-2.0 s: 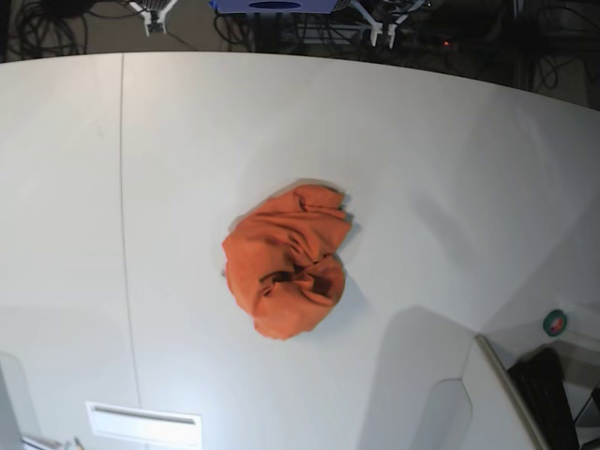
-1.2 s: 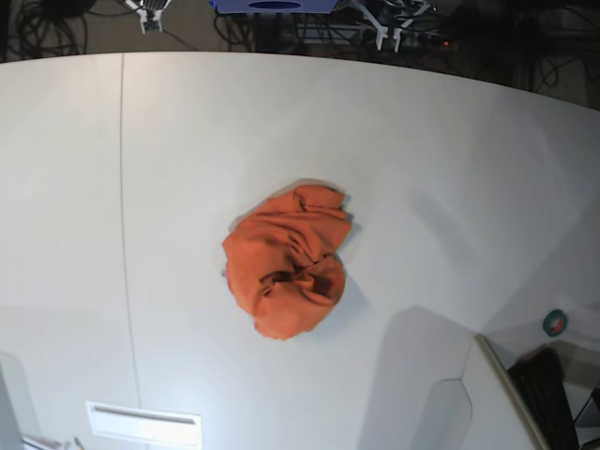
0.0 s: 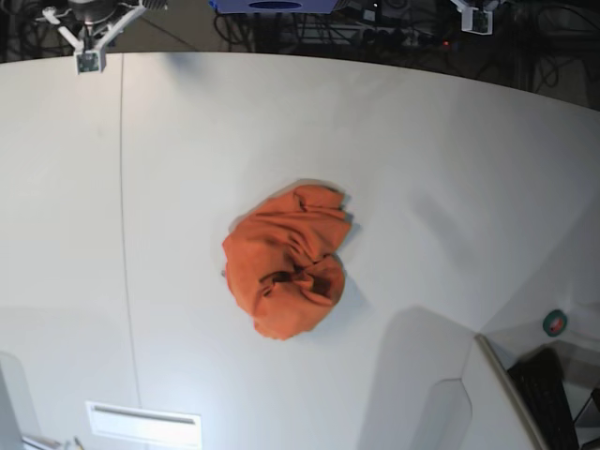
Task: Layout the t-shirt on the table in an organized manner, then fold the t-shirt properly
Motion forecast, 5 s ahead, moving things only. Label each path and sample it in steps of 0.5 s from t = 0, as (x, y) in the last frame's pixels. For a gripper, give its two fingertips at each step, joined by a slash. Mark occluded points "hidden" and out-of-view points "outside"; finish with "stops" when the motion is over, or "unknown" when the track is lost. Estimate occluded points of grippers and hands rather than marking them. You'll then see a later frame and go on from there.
orange t-shirt: (288, 261) (288, 261) (288, 261) (288, 261) (288, 261) (288, 261) (288, 261) (288, 261) (292, 243) (296, 222) (296, 197)
robot's left gripper: (443, 34)/(443, 34) (439, 69)/(439, 69) (439, 84)/(439, 84) (437, 64)/(437, 64) (434, 82)/(434, 82) (441, 137)/(441, 137) (454, 141)/(426, 138) (456, 204)/(445, 206) (505, 192)/(505, 192) (524, 165)/(524, 165) (542, 165)/(542, 165)
robot's right gripper: (108, 48)/(108, 48) (107, 68)/(107, 68) (106, 82)/(106, 82) (104, 66)/(103, 66) (144, 83)/(144, 83) (185, 181)/(185, 181) (268, 279)/(226, 295) (307, 329)/(271, 349) (307, 309)/(276, 332) (299, 235)/(294, 238) (332, 232)/(284, 261)

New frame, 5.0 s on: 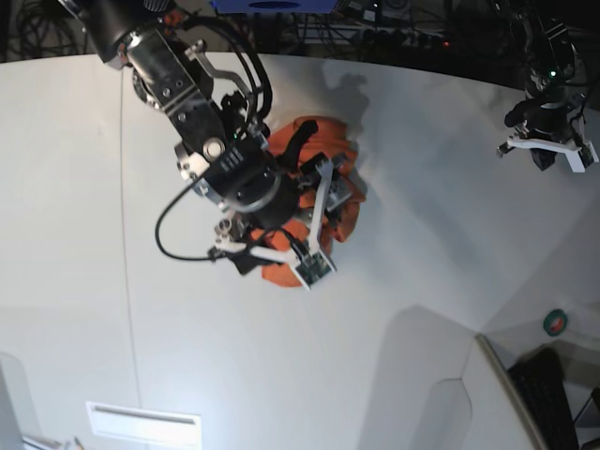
orange t-shirt: (296, 197) (294, 196) (294, 196) (299, 208) (305, 220) (284, 255) (247, 305) (257, 277) (264, 260) (286, 232) (285, 264)
robot's left gripper: (542, 165)/(542, 165) (499, 212)/(499, 212) (382, 263)/(333, 253) (342, 242)/(341, 242) (387, 268)/(386, 268) (428, 332)/(427, 332) (423, 410)/(421, 410) (423, 244)/(421, 244) (428, 238)/(427, 238) (489, 267)/(488, 267) (464, 351)/(462, 351)
robot's right gripper: (332, 232)/(284, 261) (274, 278)/(223, 295) (254, 166)/(207, 179) (280, 155)/(237, 160) (268, 175)/(266, 175) (207, 248)/(205, 248) (104, 355)/(102, 355) (124, 208)/(122, 209) (132, 190)/(130, 190) (101, 217)/(99, 217) (94, 342)/(92, 342)

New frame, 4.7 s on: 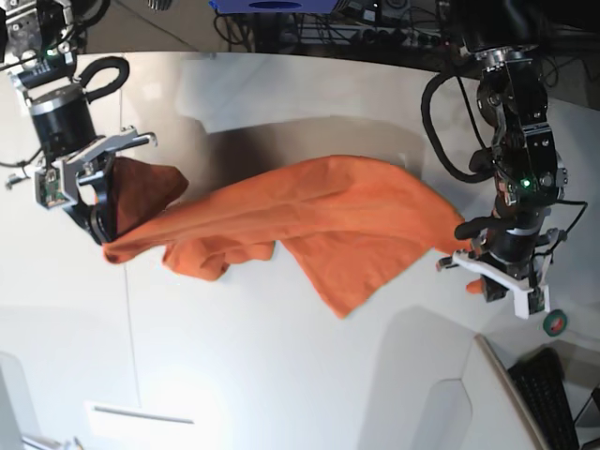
orange t-shirt: (295, 220) (278, 294) (261, 305) (257, 251) (274, 257) (291, 282) (290, 284) (290, 284) (290, 284) (294, 270) (272, 257)
robot's left gripper: (492, 292)/(491, 292) (436, 364)/(434, 365) (440, 345)/(439, 346) (490, 263)/(489, 263) (470, 336)/(469, 337) (486, 300)/(446, 334) (481, 195)/(447, 219) (418, 187)/(378, 202) (357, 223)/(318, 240) (384, 216)/(383, 217) (456, 283)/(455, 283)
robot's right gripper: (101, 241)/(100, 242) (83, 395)/(81, 395) (70, 370)/(68, 370) (38, 270)/(36, 269) (97, 378)/(95, 378) (120, 333)/(85, 328) (145, 262)/(114, 249) (177, 266)/(151, 252) (176, 242)/(175, 242) (149, 239)/(149, 239) (117, 222)/(116, 222)

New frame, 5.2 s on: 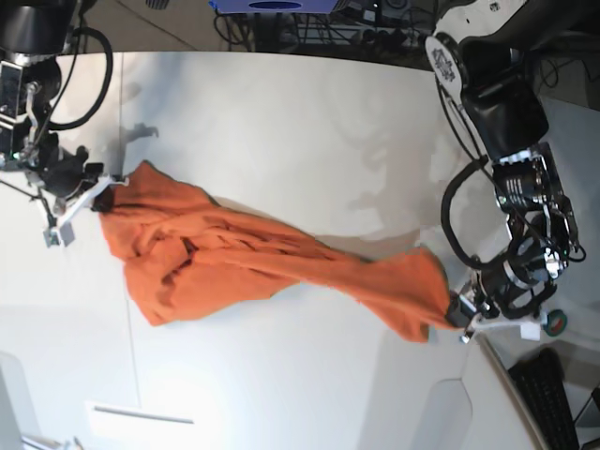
orange t-shirt: (255, 258) (228, 275) (279, 261) (266, 261) (262, 263) (261, 261) (260, 259) (260, 259) (272, 248) stops
robot's left gripper: (452, 326)/(451, 327) (398, 398)/(398, 399) (457, 381)/(456, 382) (387, 362)/(386, 362) (438, 364)/(406, 407) (471, 244)/(434, 270) (446, 234)/(413, 262) (409, 246)/(406, 250) (426, 219)/(426, 220) stops
robot's right gripper: (106, 212)/(105, 212) (70, 196)/(69, 196) (70, 185)/(69, 185) (72, 196)/(71, 197) (74, 195)/(73, 195) (96, 193)/(95, 193) (99, 191)/(98, 191) (99, 190)/(98, 190) (94, 188)/(73, 181) (110, 154)/(85, 145) (129, 152)/(106, 144)

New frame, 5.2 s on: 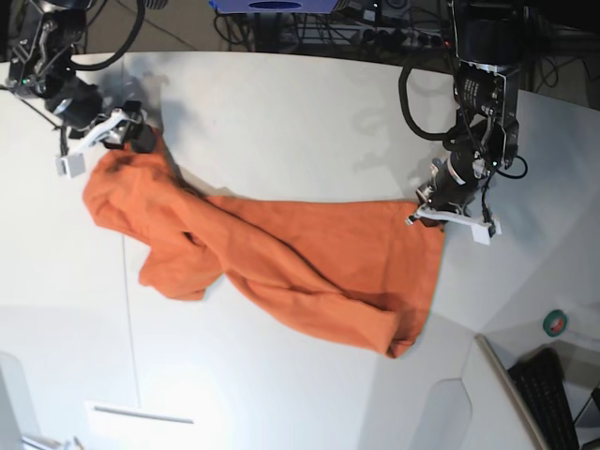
orange t-shirt: (276, 246) (276, 245) (276, 245) (268, 233) (243, 293) (209, 404) (179, 434) (189, 369) (209, 286) (220, 251) (217, 264)
robot's left gripper: (426, 222)/(425, 223) (430, 219)/(429, 220) (429, 219)/(428, 220) (429, 210)/(428, 211) (419, 283)/(418, 284) outside outside (351, 260)/(350, 260) (377, 204)/(376, 205) (399, 199)/(398, 199) (394, 244)/(393, 245)
robot's right gripper: (144, 152)/(121, 146) (140, 129)/(119, 123) (148, 151)/(130, 143) (112, 132)/(111, 131) (82, 194)/(81, 194) (13, 422)/(12, 421) outside (69, 216)/(68, 216) (59, 140)/(57, 140) (62, 161)/(61, 160) (72, 224)/(70, 224)

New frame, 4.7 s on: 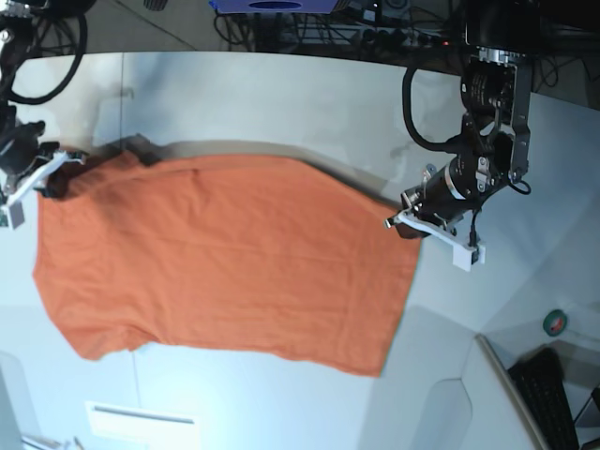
orange t-shirt: (218, 259) (216, 268) (219, 270) (220, 271) (221, 271) (223, 271) (223, 271) (223, 271) (229, 253) (244, 212) (254, 187)
robot's left gripper: (402, 229)/(400, 230) (391, 248)/(390, 248) (405, 250)/(404, 250) (409, 248)/(408, 248) (437, 259)/(403, 285) (440, 187)/(409, 223) (431, 204)/(402, 239) (421, 218)/(401, 245) (419, 209)/(418, 210) (449, 144)/(448, 145) (456, 129)/(455, 130)
robot's right gripper: (59, 198)/(58, 198) (70, 244)/(69, 244) (81, 259)/(79, 259) (92, 269)/(91, 269) (77, 253)/(52, 241) (61, 169)/(53, 144) (50, 180)/(47, 153) (39, 200)/(40, 173) (57, 187)/(57, 186) (56, 128)/(56, 127) (61, 109)/(59, 103)

